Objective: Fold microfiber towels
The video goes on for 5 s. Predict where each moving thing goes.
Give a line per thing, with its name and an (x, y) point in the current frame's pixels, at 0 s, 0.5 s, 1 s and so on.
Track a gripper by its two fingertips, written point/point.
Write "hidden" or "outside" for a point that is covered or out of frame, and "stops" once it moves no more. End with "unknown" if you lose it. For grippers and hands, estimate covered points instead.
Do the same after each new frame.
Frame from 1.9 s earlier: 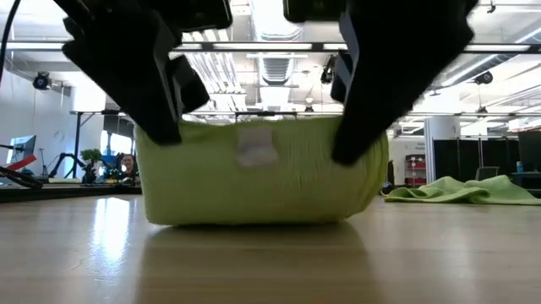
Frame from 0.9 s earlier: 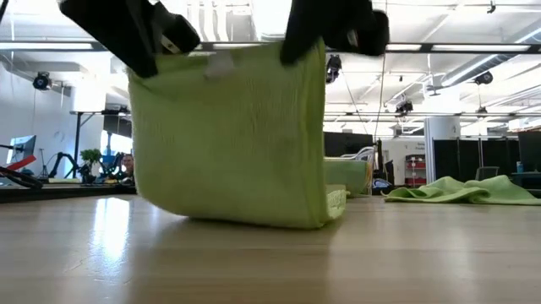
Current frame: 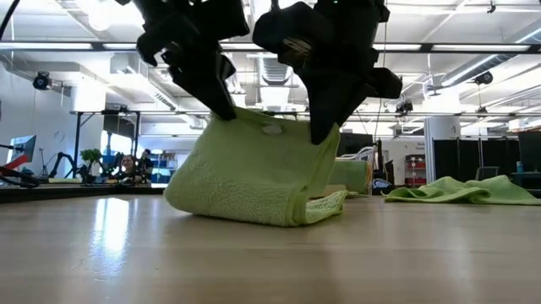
green microfiber towel: (256, 175) (267, 187) (272, 199) (272, 203) (272, 203) (268, 203) (264, 203) stops
robot's left gripper: (231, 117)/(231, 117) (247, 140)/(247, 140) (251, 138)/(249, 139) (246, 139)/(242, 139) (257, 151)/(252, 151) (251, 201)/(250, 202) (239, 197)/(246, 196) (258, 100)/(260, 94) (239, 59)/(237, 50) (195, 106)/(179, 97) (202, 167)/(180, 172)
robot's right gripper: (323, 144)/(323, 144) (336, 162)/(336, 162) (337, 166)/(337, 166) (336, 163)/(345, 162) (373, 93)/(381, 98) (401, 101)/(409, 104) (401, 102)/(408, 105) (412, 109)/(418, 111) (412, 99)/(419, 105) (327, 98)/(332, 111) (302, 173)/(305, 172)

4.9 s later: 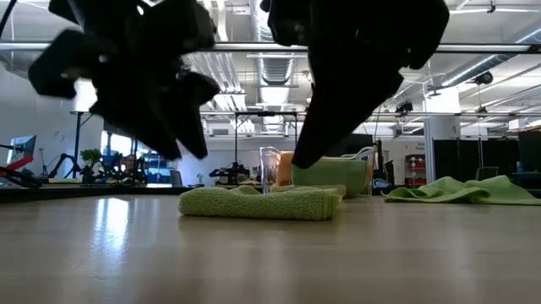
green microfiber towel: (261, 203) (262, 203) (265, 203) (270, 201) (270, 189) (279, 157) (288, 117) (298, 97) (301, 97) (303, 100) (307, 116)
robot's left gripper: (202, 149)/(179, 151) (211, 186)/(193, 197) (217, 198)/(203, 214) (223, 219)/(222, 220) (221, 203)/(220, 203) (233, 131)/(233, 131) (262, 63)/(262, 63) (278, 65)/(278, 65) (286, 67)/(286, 67) (286, 81)/(286, 81) (291, 102)/(291, 102)
robot's right gripper: (302, 162)/(304, 163) (287, 170)/(293, 167) (289, 214)/(295, 206) (291, 224)/(296, 216) (301, 202)/(301, 202) (302, 119)/(302, 119) (309, 74)/(309, 74) (308, 66)/(308, 66) (311, 72)/(311, 72) (310, 76)/(311, 76) (316, 96)/(316, 96)

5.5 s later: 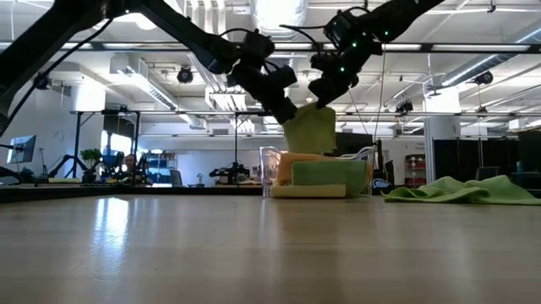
green microfiber towel: (310, 133) (314, 143) (317, 153) (319, 157) (316, 160) (315, 160) (314, 160) (316, 162) (317, 163) (310, 162) (277, 163)
clear plastic bin of folded towels: (317, 173) (317, 173) (317, 173) (317, 173) (317, 173) (317, 173) (317, 173) (317, 173) (317, 173) (310, 173) (281, 173)
robot's left gripper: (292, 114)/(292, 114) (290, 134)/(290, 134) (291, 144)/(291, 144) (293, 148)/(293, 149) (289, 151)/(289, 152) (290, 126)/(292, 126) (281, 135)/(283, 137) (281, 149)/(283, 150) (274, 143)/(275, 145) (262, 150)/(263, 151) (245, 154)/(246, 157)
robot's right gripper: (318, 107)/(318, 107) (330, 138)/(330, 138) (337, 145)/(337, 145) (340, 149)/(340, 149) (344, 150)/(345, 150) (331, 129)/(334, 130) (325, 147)/(326, 147) (337, 159)/(337, 159) (337, 136)/(337, 136) (344, 97)/(344, 97) (347, 100)/(348, 100)

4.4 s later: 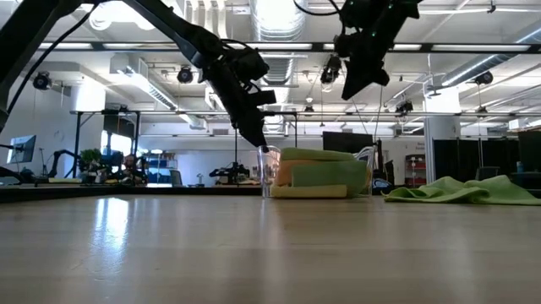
green microfiber towel: (317, 162) (284, 163) (251, 163) (244, 163) (244, 163) (245, 163) (252, 163) (256, 164) stops
clear plastic bin of folded towels: (316, 173) (287, 173) (258, 173) stops
robot's left gripper: (264, 148)/(266, 150) (249, 153)/(250, 155) (225, 162)/(228, 164) (241, 119)/(243, 119) (244, 132)/(241, 131) (266, 158)/(265, 159) (279, 159)/(280, 162) (277, 162)/(280, 166) (269, 121)/(271, 123) (218, 113)/(222, 111) (197, 127)/(200, 126)
robot's right gripper: (343, 101)/(343, 101) (346, 98)/(346, 98) (358, 106)/(358, 106) (358, 106)/(358, 106) (357, 106)/(357, 106) (357, 105)/(357, 105) (357, 106)/(357, 106) (360, 106)/(360, 106) (392, 131)/(392, 131) (420, 159)/(420, 159) (408, 177)/(410, 178)

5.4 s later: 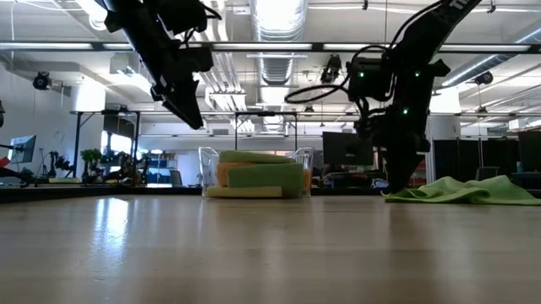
green microfiber towel: (465, 193) (465, 193) (455, 193) (425, 188) (382, 181) (339, 174) (319, 165) (316, 164) stops
robot's left gripper: (197, 127)/(200, 126) (197, 127)/(200, 126) (197, 127)/(200, 126) (200, 125)/(202, 123) (209, 116)/(209, 109) (214, 105)/(211, 96) (229, 83)/(221, 75) (242, 69)/(231, 59) (249, 91)/(239, 83) (246, 76)/(233, 66) (256, 67)/(244, 58)
robot's right gripper: (393, 192)/(397, 191) (396, 207)/(399, 204) (397, 200)/(397, 200) (368, 162)/(368, 162) (324, 110)/(324, 110) (276, 96)/(276, 96) (250, 67)/(250, 67) (249, 63)/(249, 64) (248, 61)/(248, 61) (248, 57)/(248, 57) (249, 57)/(249, 57)

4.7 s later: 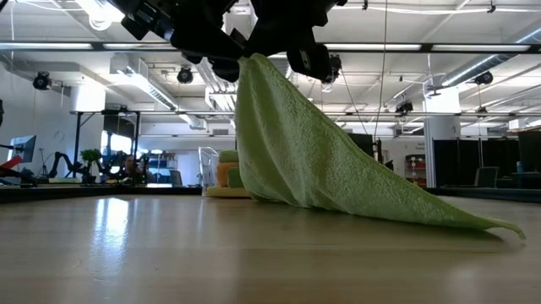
green microfiber towel: (314, 162) (313, 162) (312, 162) (304, 166) (299, 168) (304, 165) (306, 164) (308, 163) stops
robot's left gripper: (255, 65)/(242, 55) (253, 65)/(247, 60) (244, 69)/(244, 68) (231, 81)/(231, 81) (219, 92)/(219, 92) (227, 78)/(227, 78) (228, 77)/(228, 77) (232, 69)/(232, 69) (233, 68)/(233, 68) (230, 70)/(230, 70) (229, 71)/(229, 71)
robot's right gripper: (248, 57)/(248, 57) (250, 58)/(250, 58) (249, 57)/(249, 57) (270, 54)/(278, 72) (323, 71)/(328, 90) (280, 70)/(289, 86) (278, 89)/(288, 105) (303, 120)/(313, 132) (342, 162)/(349, 169) (423, 189)/(429, 196) (447, 203)/(447, 204)

